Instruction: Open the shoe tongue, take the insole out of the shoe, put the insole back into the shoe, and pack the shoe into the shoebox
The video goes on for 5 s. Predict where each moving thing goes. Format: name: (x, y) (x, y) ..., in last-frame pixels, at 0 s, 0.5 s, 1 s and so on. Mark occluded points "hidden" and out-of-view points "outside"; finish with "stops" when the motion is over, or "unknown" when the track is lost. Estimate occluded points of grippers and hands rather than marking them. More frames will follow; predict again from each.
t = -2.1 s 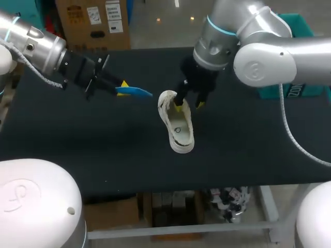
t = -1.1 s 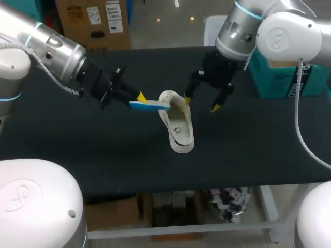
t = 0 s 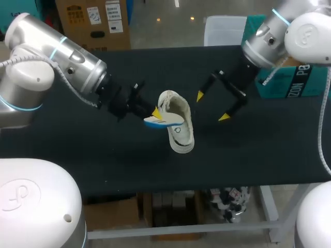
blue and white insole: (164, 120) (166, 121) (167, 122) (167, 122) (167, 123) (166, 123) (167, 122) (168, 121) (168, 121) (168, 124) (168, 126)
robot's right gripper: (212, 109) (216, 115) (206, 123) (200, 123) (196, 123) (190, 126) (187, 125) (183, 124) stops

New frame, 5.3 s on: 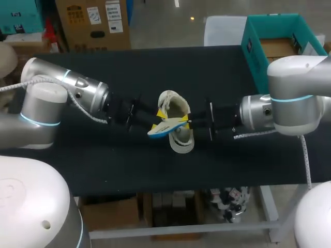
blue and white insole: (169, 127) (169, 126) (169, 125) (170, 125) (170, 123) (170, 122) (171, 123) (172, 123) (172, 123) stops
robot's left gripper: (161, 120) (166, 120) (166, 120) (166, 120) (170, 117) stops

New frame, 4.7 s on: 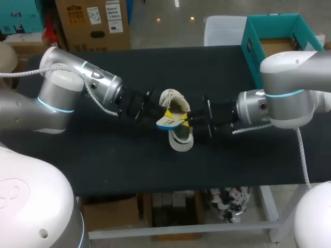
robot's right gripper: (183, 122) (183, 122) (185, 125) (182, 125) (183, 125) (184, 124) (184, 123) (185, 124) (185, 127) (185, 126) (187, 128)

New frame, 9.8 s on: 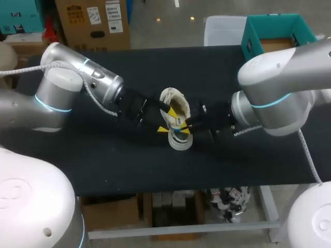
robot's left gripper: (171, 121) (154, 116) (132, 111) (120, 111) (116, 106) (116, 107) (108, 105) (100, 103) (100, 103) (100, 102) (100, 100)
robot's right gripper: (184, 130) (185, 131) (183, 134) (184, 133) (184, 133) (182, 131) (179, 129) (179, 134) (182, 124) (185, 116) (188, 113)

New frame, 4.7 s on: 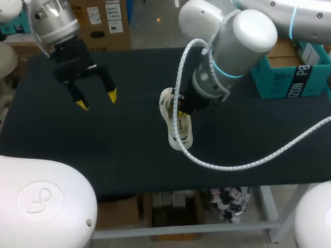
white canvas shoe: (176, 119) (176, 119) (176, 119) (176, 119) (176, 119) (176, 119) (176, 119) (176, 119) (176, 119) (179, 118) (188, 113)
blue and white insole: (177, 121) (177, 121) (177, 121) (177, 121) (177, 121) (177, 121) (177, 121) (177, 121) (177, 121) (180, 121) (188, 115)
robot's left gripper: (100, 100) (100, 100) (99, 102) (100, 102) (97, 104) (97, 105) (97, 106) (92, 102) (90, 103) (90, 100) (87, 98)
robot's right gripper: (184, 113) (190, 111) (192, 113) (191, 108) (190, 105) (184, 107) (186, 105) (188, 105) (191, 107) (190, 110) (198, 102)

